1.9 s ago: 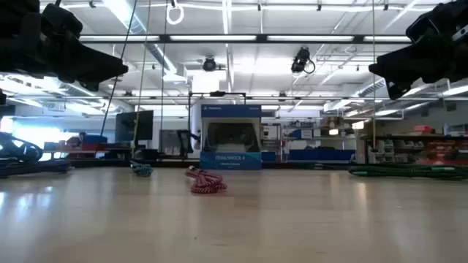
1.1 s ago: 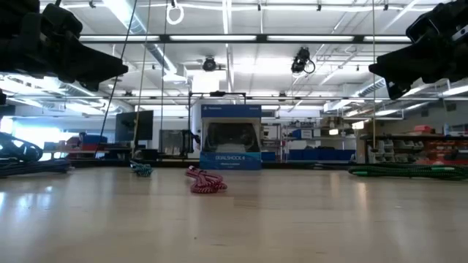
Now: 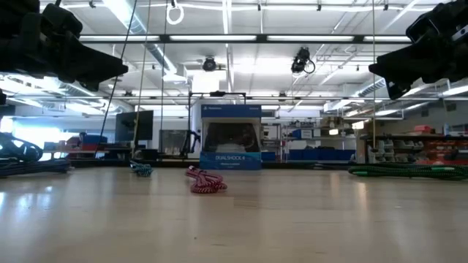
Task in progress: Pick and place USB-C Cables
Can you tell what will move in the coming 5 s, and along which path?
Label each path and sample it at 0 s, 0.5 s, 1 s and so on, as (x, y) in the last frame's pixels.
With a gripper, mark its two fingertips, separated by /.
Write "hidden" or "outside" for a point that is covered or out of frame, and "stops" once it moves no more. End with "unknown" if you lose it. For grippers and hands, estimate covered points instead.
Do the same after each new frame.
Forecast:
green braided cable: (410, 172) (410, 172) (410, 172) (410, 172) (410, 172) (410, 172) (410, 172) (410, 172) (411, 172) (418, 149) (412, 71)
robot's left gripper: (128, 69)/(122, 63) (128, 65)/(123, 60) (128, 65)/(123, 58) (127, 37)/(121, 25) (129, 42)/(126, 32) (132, 43)/(130, 34) (142, 59)/(140, 48) (139, 55)/(135, 42) stops
robot's right gripper: (376, 62)/(368, 69) (376, 62)/(368, 69) (376, 62)/(368, 69) (373, 28)/(366, 37) (360, 29)/(357, 37) (353, 85)/(351, 87) (393, 149)/(388, 144) (399, 171)/(396, 166) (405, 178)/(401, 174) (412, 159)/(411, 158) (463, 44)/(459, 46)

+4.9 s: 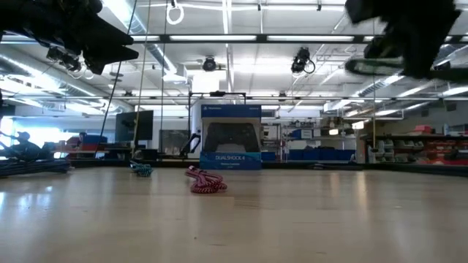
robot's left gripper: (138, 54)/(133, 41) (138, 54)/(133, 40) (138, 54)/(134, 39) (139, 50)/(135, 34) (137, 52)/(132, 34) (140, 44)/(137, 29) (139, 42)/(134, 26) (138, 41)/(132, 24) (138, 42)/(132, 25) (138, 42)/(132, 25) (140, 11)/outside
robot's right gripper: (428, 71)/(426, 73) outside outside outside outside outside (325, 82)/(320, 79) (303, 106)/(304, 104) (308, 120)/(310, 118) (322, 139)/(322, 137) (330, 147)/(330, 146)

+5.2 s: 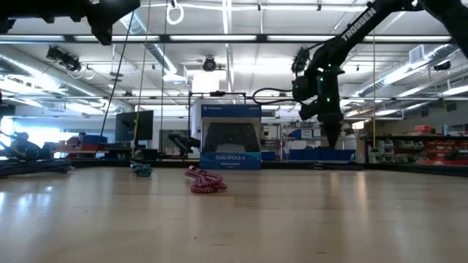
robot's left gripper: (139, 0)/outside outside outside outside outside outside outside stops
robot's right gripper: (332, 148)/(332, 147) (338, 148)/(339, 147) (314, 148)/(315, 146) (310, 156)/(313, 154) (316, 160)/(318, 157) (319, 158)/(322, 154) (322, 163)/(325, 158) (313, 137)/(316, 134) (343, 154)/(340, 150) (334, 157)/(332, 154) (336, 162)/(336, 160)

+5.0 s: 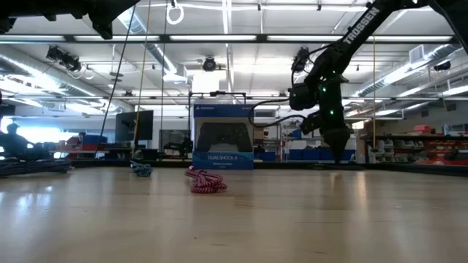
robot's right gripper: (336, 162)/(336, 160) (314, 154)/(315, 154) (306, 166)/(307, 164) (294, 162)/(295, 162) (351, 171)/(349, 169) (372, 173)/(370, 169) (354, 171)/(354, 167) (356, 173)/(356, 171) (351, 167)/(351, 167) (355, 169)/(356, 167) (354, 171)/(354, 170)

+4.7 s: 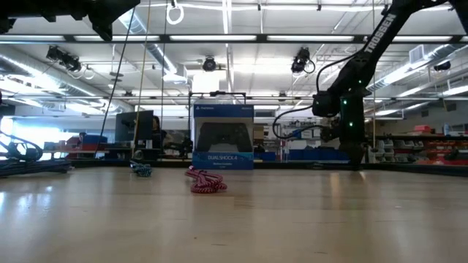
black braided cable: (336, 167) (336, 167) (336, 167) (335, 167) (334, 167) (337, 165) (382, 171) (412, 177) (417, 178) (417, 178) hidden
robot's left gripper: outside outside outside outside outside outside outside outside (139, 11)/outside (139, 19)/(129, 1) (139, 20)/(129, 2)
robot's right gripper: (356, 172)/(357, 169) (353, 171)/(353, 171) (338, 157)/(338, 157) (351, 169)/(353, 167) (350, 170)/(351, 169) (346, 159)/(346, 159) (366, 111)/(366, 111) (402, 80)/(401, 81) (414, 147)/(403, 148) (413, 185)/(402, 183) (412, 157)/(411, 157)

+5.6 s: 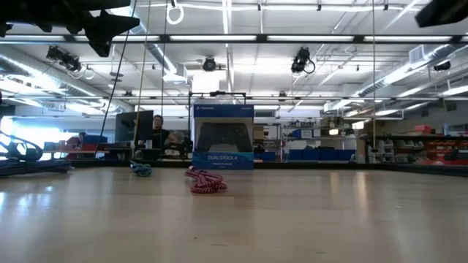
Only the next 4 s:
dark blue braided cable: (33, 167) (33, 167) (33, 167) (33, 167) (33, 167) (33, 167) (35, 167) (41, 166) (46, 165)
robot's left gripper: (139, 20)/(129, 1) (133, 14)/outside (124, 6)/outside (119, 29)/(102, 6) (112, 92)/(113, 77) (67, 129)/(78, 125) (38, 149)/(53, 156) (40, 170)/(49, 178) (47, 172)/(48, 173)
robot's right gripper: outside outside outside outside (466, 12)/(420, 37) (354, 44)/(337, 56) (361, 35)/(339, 48) (382, 22)/(354, 39) (383, 22)/(355, 39)

